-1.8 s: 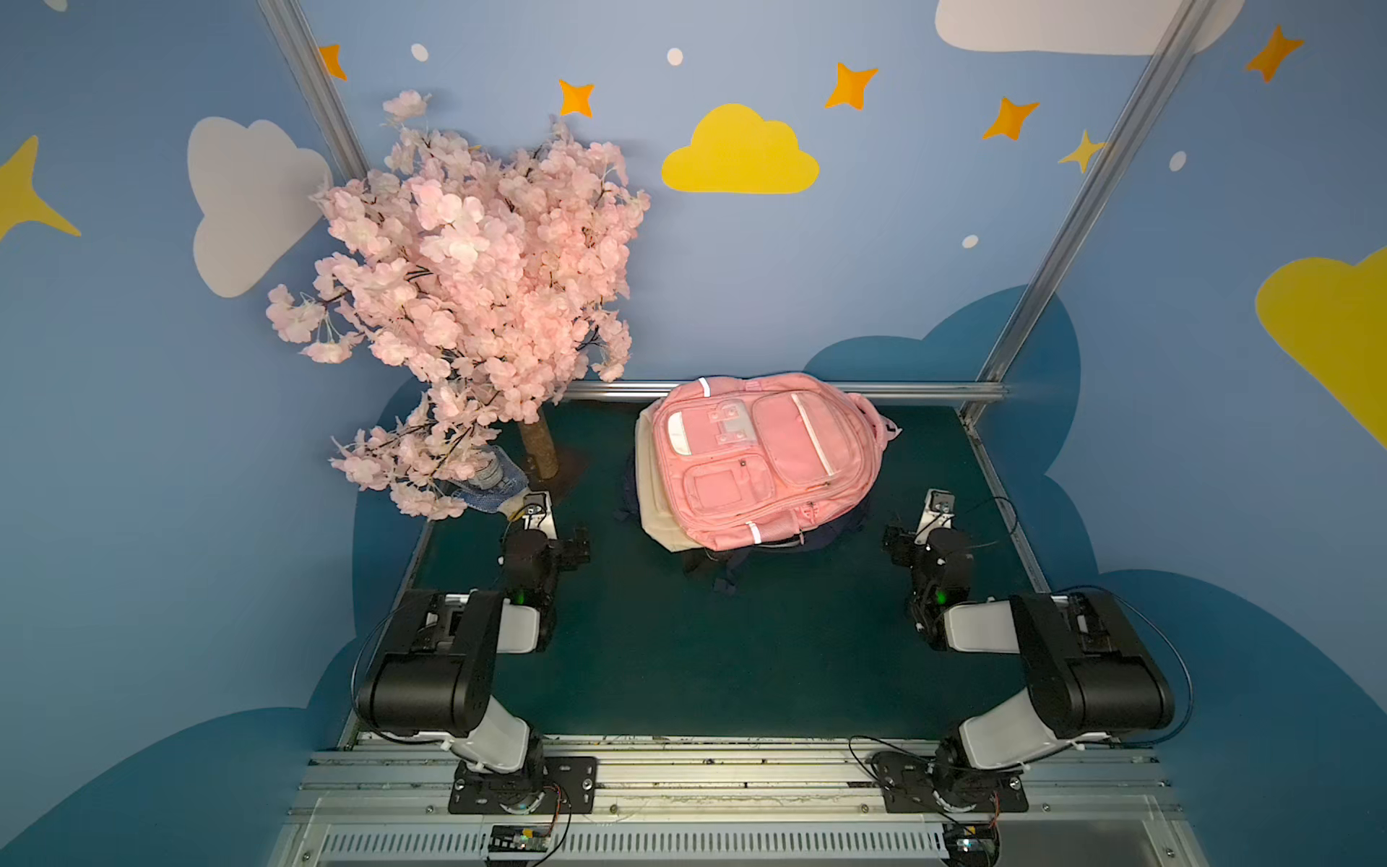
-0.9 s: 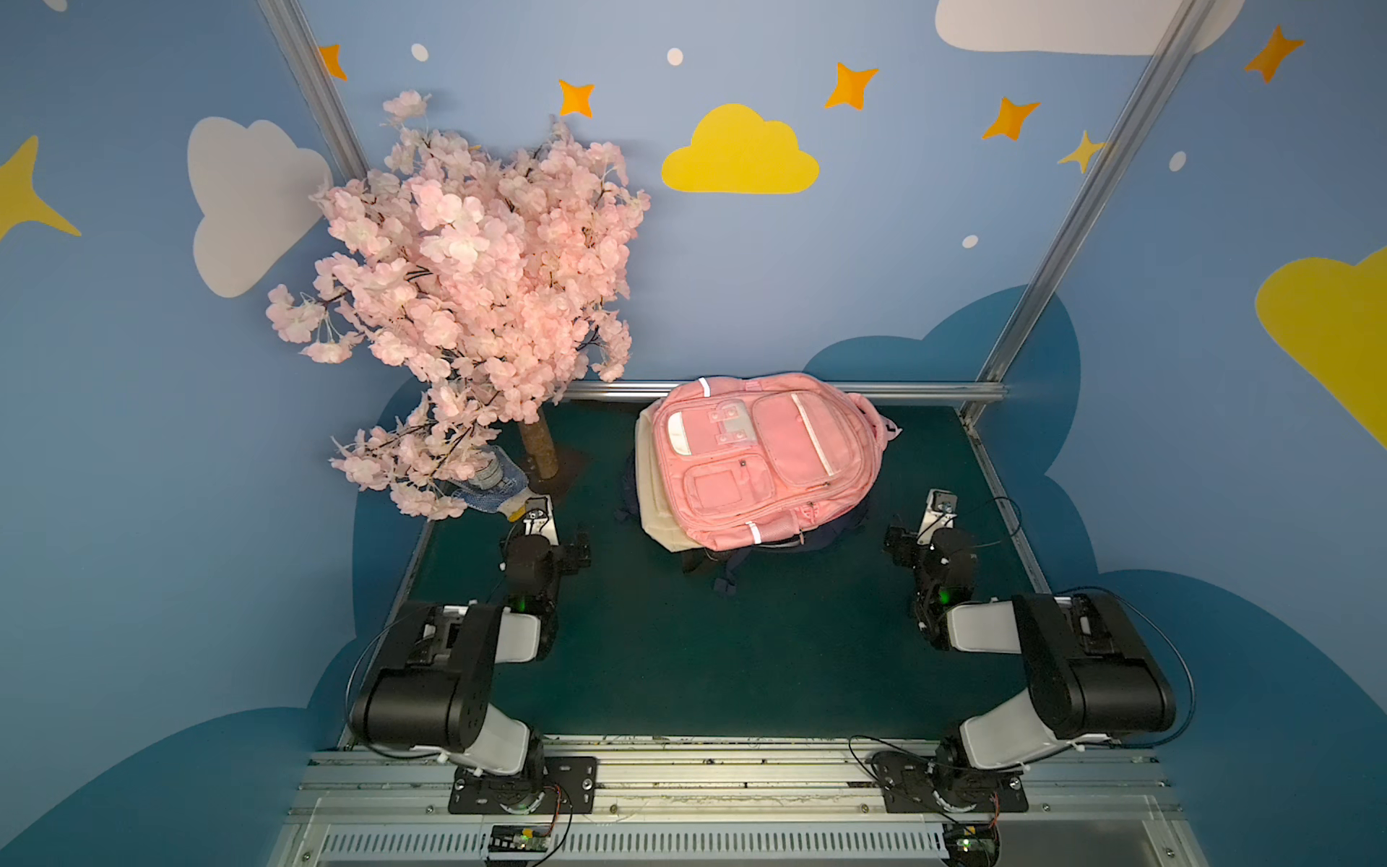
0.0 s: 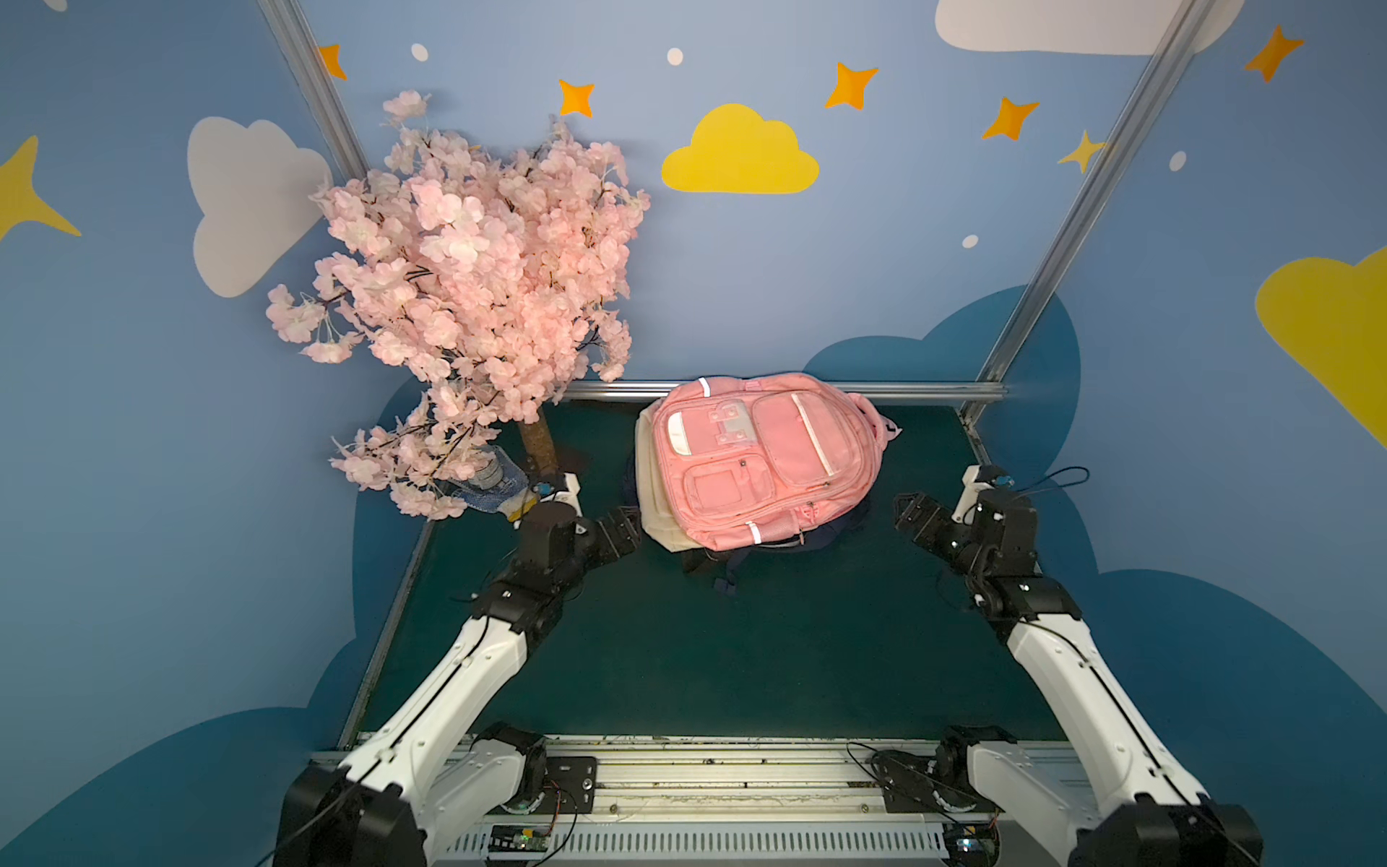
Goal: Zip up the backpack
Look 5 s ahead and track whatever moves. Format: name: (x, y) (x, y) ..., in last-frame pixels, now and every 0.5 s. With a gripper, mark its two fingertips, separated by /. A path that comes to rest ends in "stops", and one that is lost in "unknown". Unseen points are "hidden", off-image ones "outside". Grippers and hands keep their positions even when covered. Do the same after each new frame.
pink backpack: (765, 460) (765, 460) (763, 463) (750, 479) (738, 494) (728, 509) (730, 514) (720, 516) (704, 523) stops
robot's left gripper: (593, 527)/(638, 511) (657, 478)/(697, 467) (671, 476)/(691, 469) (675, 459)/(679, 458) (636, 485)/(639, 484) (618, 470)/(638, 465) (586, 590)/(627, 569) (623, 587)/(644, 571) (596, 545)/(602, 539) (624, 544)/(656, 533) (653, 561)/(681, 553)
robot's right gripper: (899, 498)/(939, 521) (867, 485)/(898, 506) (846, 480)/(853, 485) (850, 471)/(852, 472) (834, 487)/(836, 488) (762, 591)/(790, 589) (814, 525)/(864, 526) (811, 520)/(833, 523) (772, 579)/(778, 579) (776, 574)/(803, 573) (721, 594)/(745, 590)

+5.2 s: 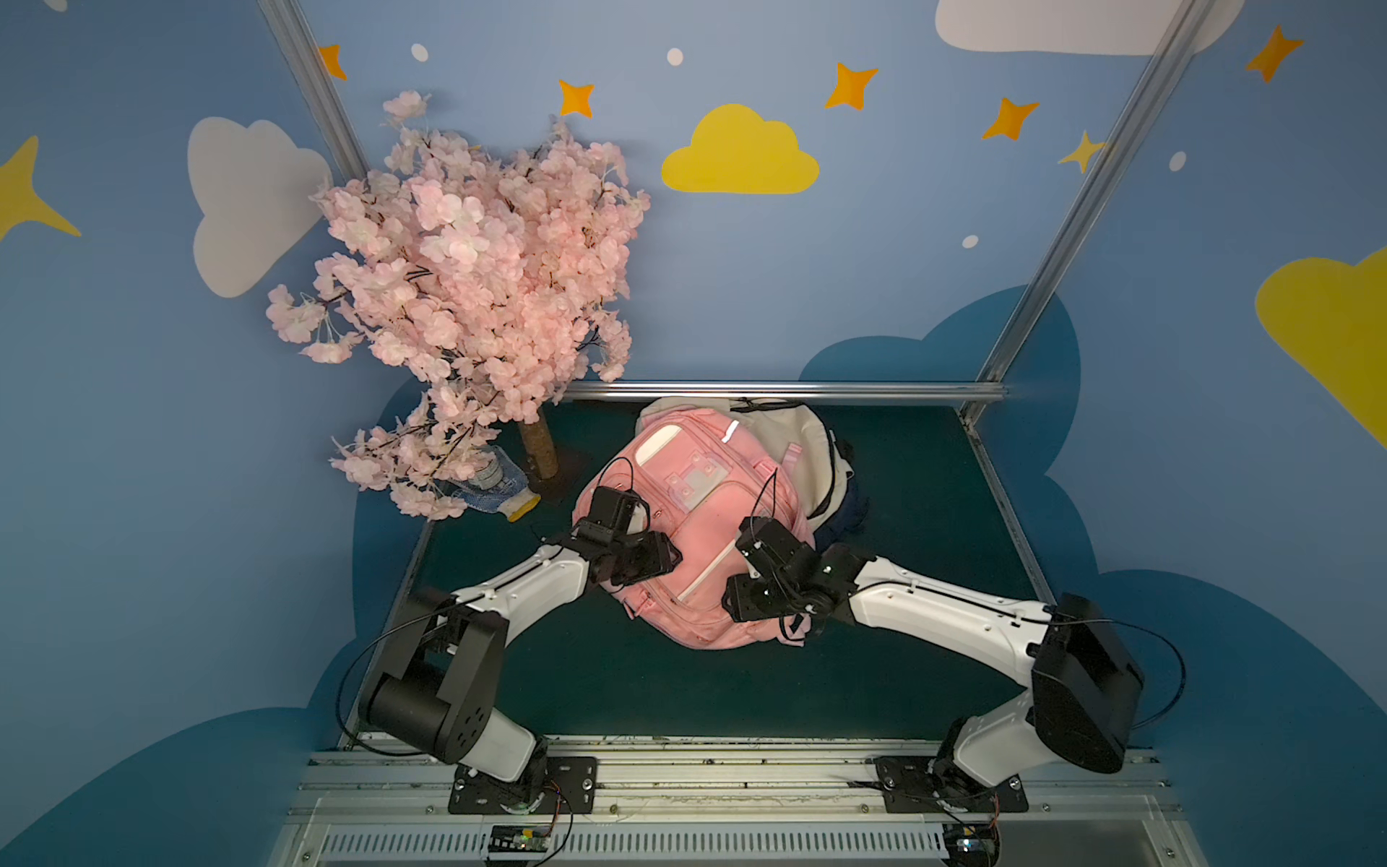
pink backpack: (698, 527) (698, 525) (700, 525) (709, 524) (717, 523) (726, 522) stops
robot's left gripper: (658, 564)/(681, 556) (657, 564)/(683, 556) (649, 571)/(673, 563) (671, 574)/(673, 574) (682, 553)/(683, 552) (713, 552)/(714, 552) (722, 563)/(722, 562) (720, 568)/(721, 568) (717, 564)/(717, 564) (704, 562)/(705, 561) (682, 560)/(688, 557)
robot's right gripper: (725, 601)/(749, 598) (747, 604)/(773, 603) (749, 603)/(775, 602) (762, 598)/(788, 597) (787, 566)/(818, 564) (743, 616)/(766, 615) (739, 590)/(759, 597) (738, 596)/(752, 603) (743, 594)/(743, 594) (760, 598)/(761, 599) (762, 591)/(762, 591)

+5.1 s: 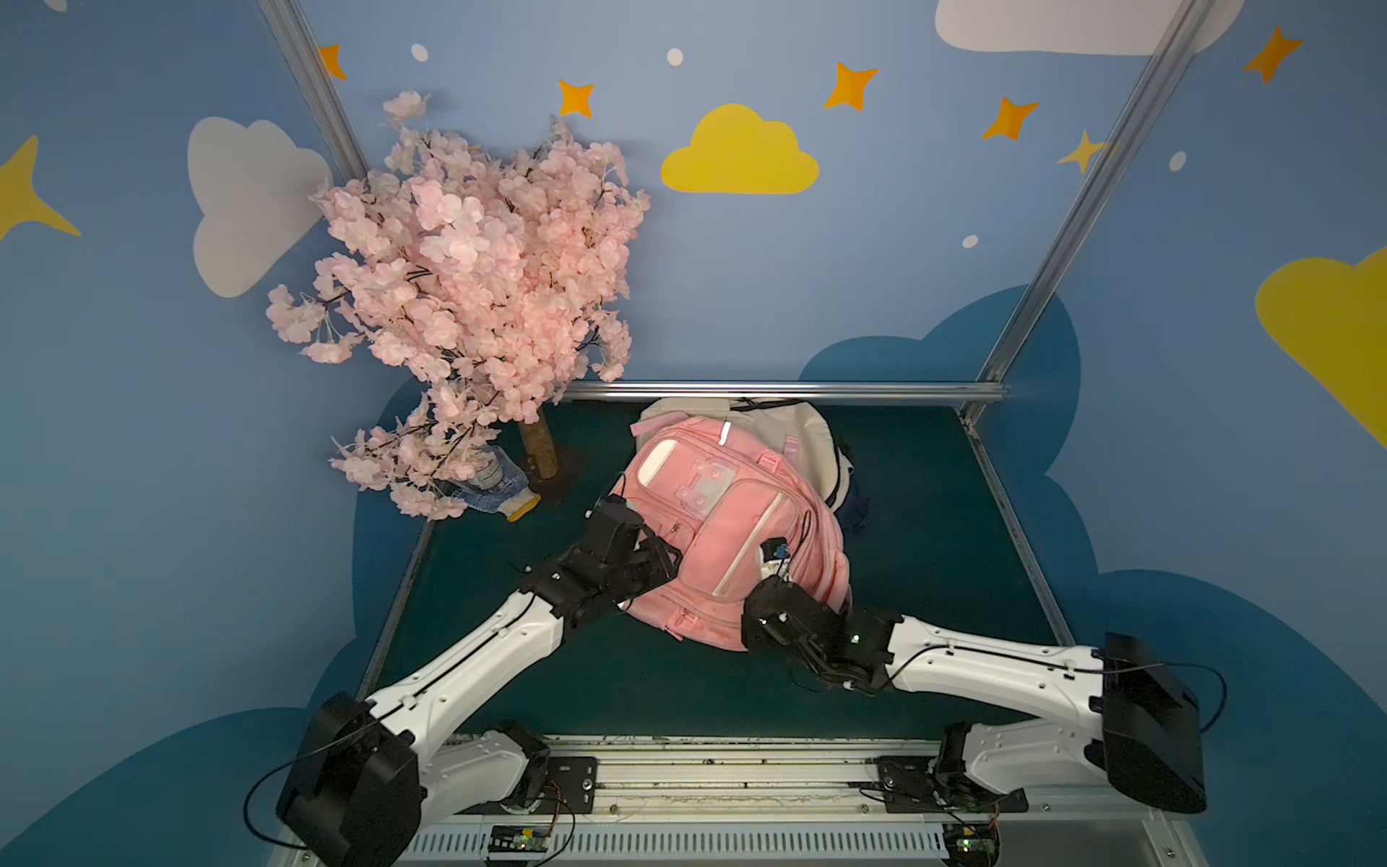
pink backpack: (726, 531) (696, 546) (688, 553) (684, 557) (672, 564) stops
robot's left gripper: (661, 564)/(681, 554) (651, 623)/(672, 605) (662, 615)/(668, 610) (652, 611)/(655, 608) (639, 641)/(656, 622) (641, 635)/(641, 634) (631, 625)/(632, 624) stops
robot's right gripper: (747, 601)/(748, 601) (697, 631)/(698, 631) (689, 639)/(690, 638) (720, 618)/(721, 618) (687, 633)/(688, 633) (698, 637)/(699, 637) (711, 621)/(712, 620) (700, 639)/(701, 638) (692, 643)/(702, 637) (699, 641)/(700, 641) (738, 611)/(738, 611)

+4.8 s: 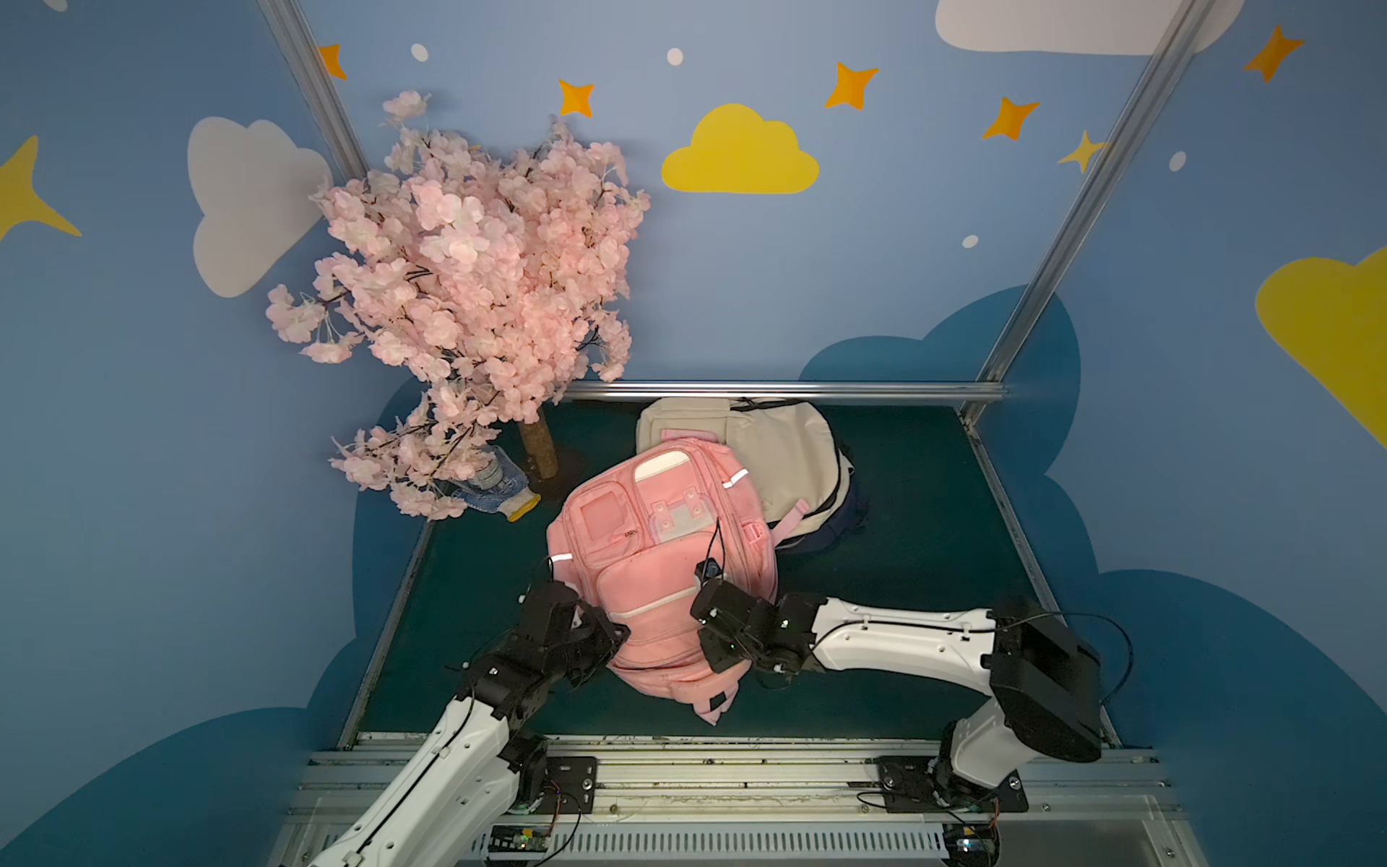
pink backpack: (663, 568) (661, 568) (644, 581) (635, 583) (635, 583) (635, 583) (637, 583) (636, 580) (635, 578) (635, 580) (681, 569)
robot's left gripper: (624, 631)/(625, 630) (619, 624)/(620, 623) (554, 611)/(571, 591) (588, 653)/(606, 626) (610, 634)/(613, 630) (612, 633)/(613, 632) (613, 627)/(614, 626) (612, 640)/(624, 626) (556, 620)/(589, 590) (568, 644)/(597, 619) (613, 658)/(640, 638)
robot's right gripper: (715, 631)/(716, 630) (736, 608)/(737, 608) (666, 645)/(666, 645) (645, 654)/(645, 654) (648, 657)/(648, 656) (679, 633)/(680, 633) (687, 610)/(688, 609) (690, 604)/(707, 595) (735, 607)/(771, 604) (699, 607)/(729, 608) (738, 574)/(739, 574)

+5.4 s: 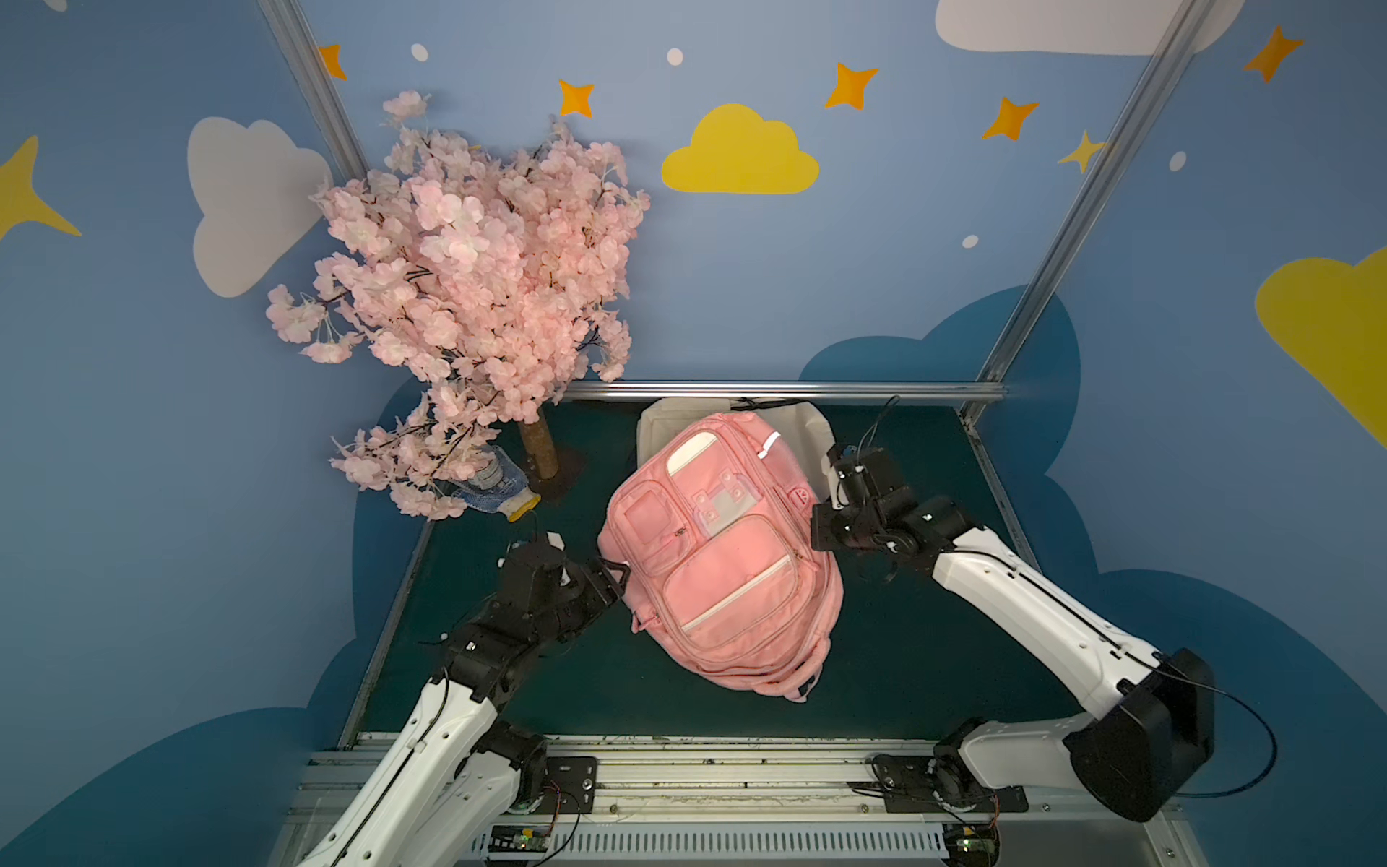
pink backpack: (724, 557) (754, 566) (754, 566) (754, 564) (730, 539) (720, 555) (717, 555) (718, 553) stops
robot's left gripper: (601, 595)/(629, 570) (648, 584)/(668, 568) (660, 603)/(677, 590) (669, 599)/(677, 594) (660, 586)/(661, 585) (656, 605)/(657, 604) (656, 602)/(657, 601) (658, 599)/(659, 598) (660, 596)/(661, 595) (657, 593)/(658, 592) (637, 574)/(638, 573)
robot's right gripper: (816, 522)/(816, 522) (845, 521)/(846, 521) (843, 522)/(843, 522) (837, 519)/(837, 520) (811, 481)/(811, 481) (755, 461)/(790, 459) (736, 597)/(771, 588) (688, 654)/(714, 649) (688, 640)/(704, 639) (699, 640)/(700, 640) (721, 647)/(721, 647)

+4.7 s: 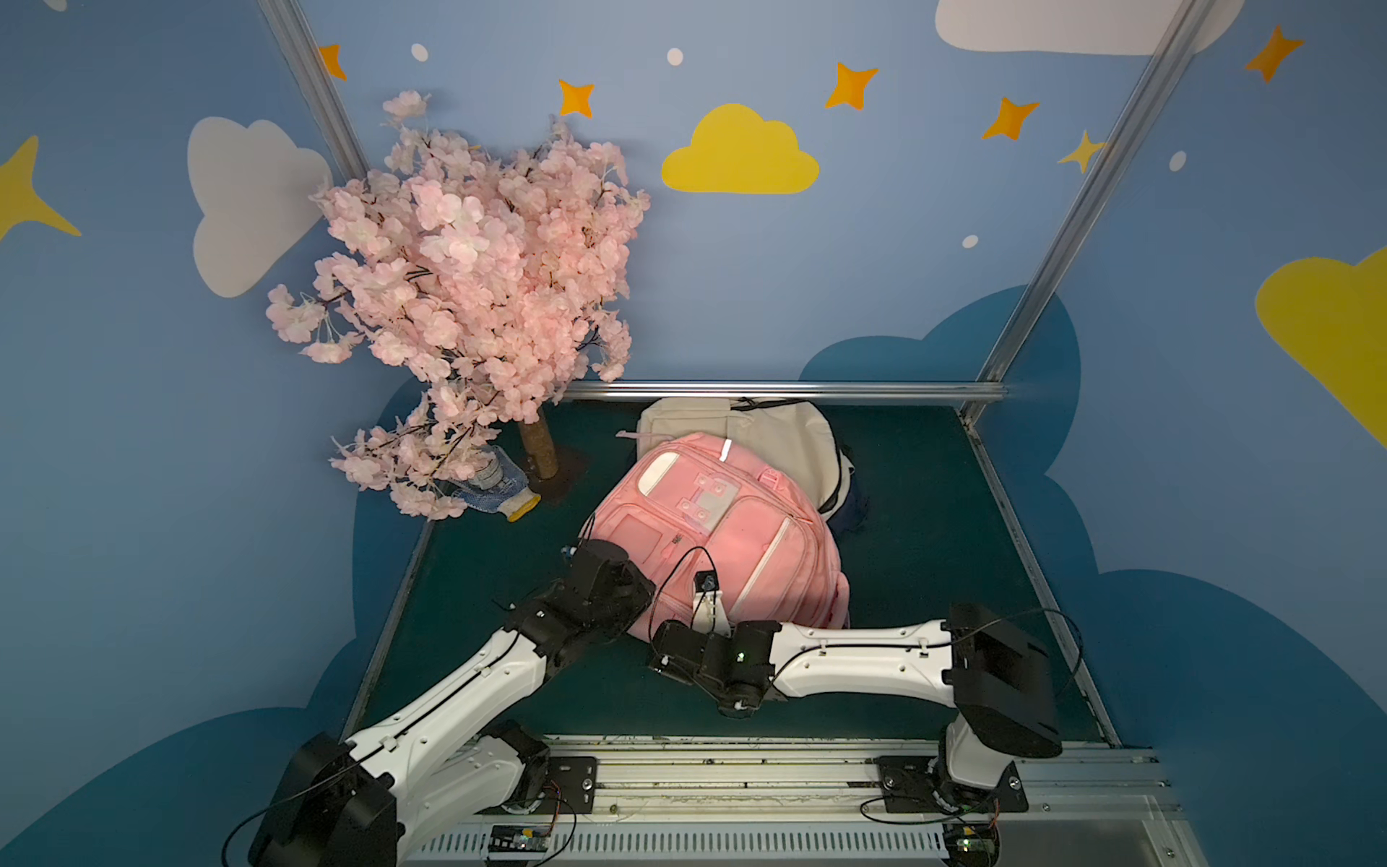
pink backpack: (717, 546) (709, 544) (700, 546) (693, 548) (687, 550) (679, 556) (665, 565) stops
robot's left gripper: (650, 585)/(651, 584) (635, 570)/(636, 569) (632, 599)/(653, 578) (646, 615)/(652, 607) (632, 602)/(632, 601) (635, 617)/(649, 603) (616, 654)/(629, 636) (619, 662)/(628, 650) (622, 655)/(630, 644) (624, 648)/(625, 647) (612, 645)/(619, 638)
robot's right gripper: (699, 640)/(700, 640) (733, 649)/(734, 649) (690, 647)/(691, 647) (673, 655)/(674, 654) (700, 648)/(700, 648) (713, 642)/(714, 642) (689, 658)/(689, 657) (677, 662)/(678, 661) (671, 664)/(672, 664) (691, 654)/(692, 654) (736, 620)/(736, 619)

